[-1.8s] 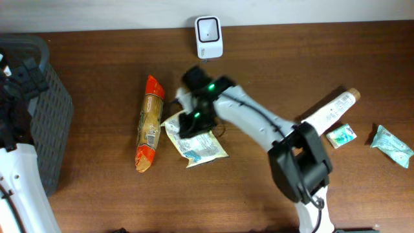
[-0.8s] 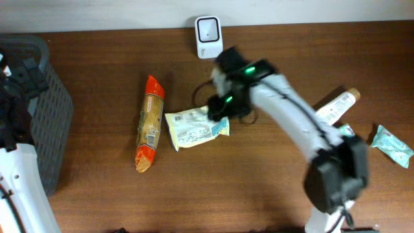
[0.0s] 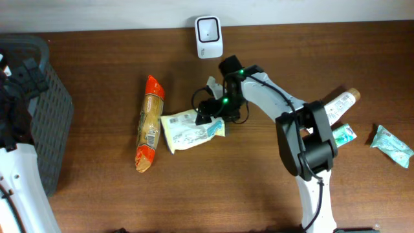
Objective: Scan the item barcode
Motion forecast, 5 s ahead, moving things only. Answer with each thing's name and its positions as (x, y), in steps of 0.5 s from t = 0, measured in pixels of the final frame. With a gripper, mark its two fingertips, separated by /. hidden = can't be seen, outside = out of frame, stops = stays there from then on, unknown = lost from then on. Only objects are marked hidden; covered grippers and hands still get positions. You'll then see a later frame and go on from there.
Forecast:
pale yellow printed pouch: (192, 130) (193, 131) (210, 83) (222, 65) (218, 29) (222, 15) (226, 15) (249, 30) (348, 77) (364, 119) (370, 131)
right gripper: (197, 124)/(200, 115) (207, 125)/(210, 121) (229, 74)/(232, 77) (236, 65)/(238, 68) (223, 33)/(226, 33) (219, 8)/(222, 10) (223, 6)/(226, 9) (247, 24)/(251, 26) (355, 82)/(358, 84) (374, 100)/(376, 102) (303, 75)/(304, 64)

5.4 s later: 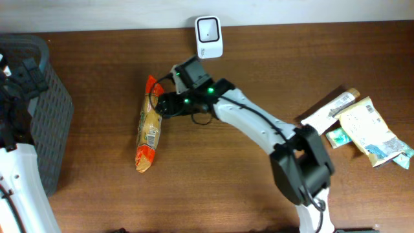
spaghetti pack with orange ends: (150, 124) (149, 122) (194, 119) (222, 121) (224, 126) (225, 127) (228, 129) (231, 132) (238, 131) (243, 130) (244, 132)
right gripper: (155, 111)/(157, 97) (144, 115)/(146, 100) (184, 116)/(191, 108) (201, 125)/(214, 119) (210, 121)/(222, 112) (236, 102)/(241, 88) (230, 112)/(238, 102) (224, 122)/(234, 116) (230, 123)/(235, 113) (249, 123)/(252, 110) (243, 127)/(250, 118)

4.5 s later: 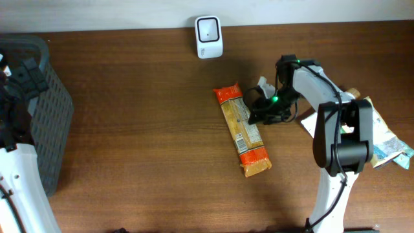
spaghetti pack with orange ends: (243, 130) (244, 132) (246, 134) (241, 134) (240, 131) (232, 124) (249, 59) (257, 36) (208, 38) (195, 26) (225, 41)
right gripper: (249, 123)/(252, 110) (243, 127)/(250, 118) (237, 131)/(249, 127) (234, 129)/(244, 126) (235, 127)/(243, 124) (223, 122)/(226, 118) (242, 58)/(246, 60) (250, 32)/(254, 36) (204, 41)/(212, 36) (193, 22)/(197, 20) (221, 37)/(227, 35)

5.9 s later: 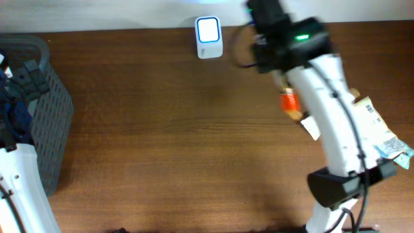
spaghetti pack with orange ends: (278, 69) (336, 103) (356, 126) stops
left gripper: outside outside outside outside outside outside outside outside (75, 123)/(122, 118) (82, 134)/(126, 129) (89, 145)/(131, 140)
right gripper: (272, 65)/(281, 62) (335, 96)/(345, 95) (332, 121)/(338, 109) (298, 124)/(297, 94) (303, 124)/(312, 99) (292, 137)/(330, 135) (290, 139)/(327, 138) stops

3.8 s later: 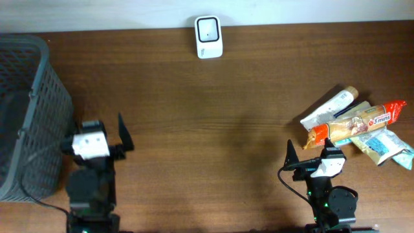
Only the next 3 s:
left gripper: (72, 119)/(120, 113) (79, 130)/(125, 125) (86, 140)/(129, 136) (92, 149)/(133, 145) stops

